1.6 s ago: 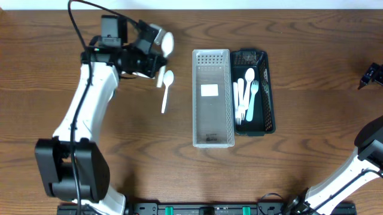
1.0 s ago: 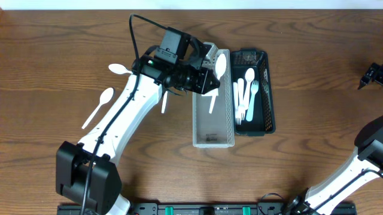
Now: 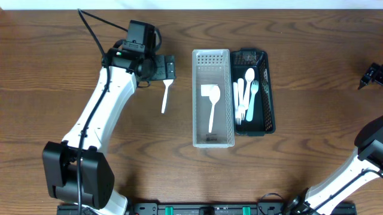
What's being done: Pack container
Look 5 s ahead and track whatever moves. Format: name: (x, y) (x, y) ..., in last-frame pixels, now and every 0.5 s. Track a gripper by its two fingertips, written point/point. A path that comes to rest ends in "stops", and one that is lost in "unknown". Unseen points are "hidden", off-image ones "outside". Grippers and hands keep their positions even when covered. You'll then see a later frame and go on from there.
white plastic spoon: (167, 90) (167, 90) (167, 90) (167, 90) (167, 90) (167, 90) (167, 90) (167, 91) (167, 87) (184, 80) (205, 73)
robot's left gripper: (142, 71)/(171, 69) (143, 85)/(170, 84) (146, 89)/(172, 89) (151, 89)/(176, 92) (152, 89)/(176, 93) (153, 90)/(178, 94) (157, 91)/(179, 94) (165, 91)/(170, 91) (166, 88)/(166, 89) (164, 58)/(165, 58) (205, 70)/(206, 70)

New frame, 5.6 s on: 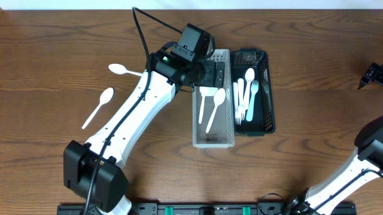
robot's left gripper: (194, 73)/(222, 75) (109, 68)/(140, 62) (78, 99)/(108, 104) (87, 95)/(113, 104) (92, 102)/(116, 111) (90, 106)/(114, 114) (88, 109)/(112, 116) (91, 109)/(114, 115) (96, 107)/(109, 111) (101, 105)/(105, 106) (110, 75)/(114, 76)

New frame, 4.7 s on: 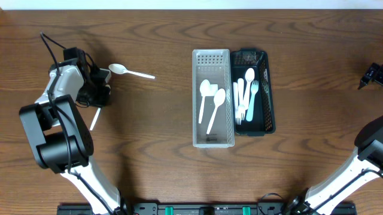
white plastic spoon: (101, 106) (101, 106) (101, 106) (101, 106) (101, 106) (101, 106) (101, 106) (103, 106) (105, 106) (122, 95) (151, 77)
robot's left gripper: (100, 103)/(104, 103) (125, 64)/(132, 67) (85, 82)/(99, 83) (96, 105)/(108, 106) (97, 106)/(109, 107) (97, 106)/(109, 106) (97, 104)/(109, 105) (98, 106)/(110, 106) (104, 105)/(106, 105) (104, 104)/(105, 104) (134, 67)/(134, 68)

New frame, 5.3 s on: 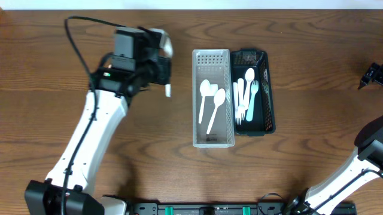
white plastic spoon: (168, 66) (207, 85) (208, 104) stops
robot's left gripper: (172, 65)/(173, 66) (208, 84)/(210, 84) (203, 73)/(226, 77) (135, 58)/(163, 52) (123, 56)/(151, 44) (111, 57)/(133, 38) (123, 78)/(140, 59) (123, 81)/(135, 59) (119, 83)/(130, 62) (119, 82)/(130, 60) (121, 87)/(132, 66)

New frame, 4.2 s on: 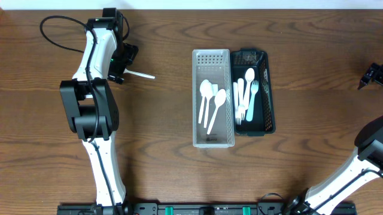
white plastic spoon: (130, 72) (130, 72) (130, 72) (130, 74) (128, 77) (127, 72) (126, 56) (189, 60) (212, 105) stops
robot's left gripper: (119, 83)/(130, 62) (120, 82)/(130, 61) (121, 89)/(132, 69) (123, 87)/(131, 72) (126, 81)/(128, 77) (127, 75)/(127, 74) (124, 53)/(124, 53) (189, 57)/(191, 57) (191, 82)/(210, 82) (172, 78)/(202, 78) (133, 80)/(172, 82)

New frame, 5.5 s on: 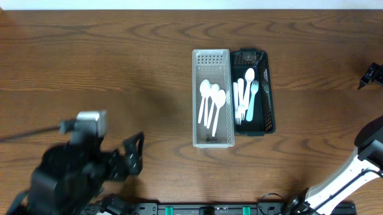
robot's left gripper: (104, 134)/(142, 134) (97, 153)/(134, 154) (117, 123)/(153, 134) (98, 116)/(134, 119) (91, 122)/(125, 121) (96, 124)/(127, 120) (93, 125)/(124, 119) stops
robot's right gripper: (362, 87)/outside (362, 87)/outside (362, 87)/outside (362, 87)/outside (362, 87)/outside (362, 87)/outside (362, 87)/outside (362, 87)/outside (362, 87)/outside (367, 74)/outside outside

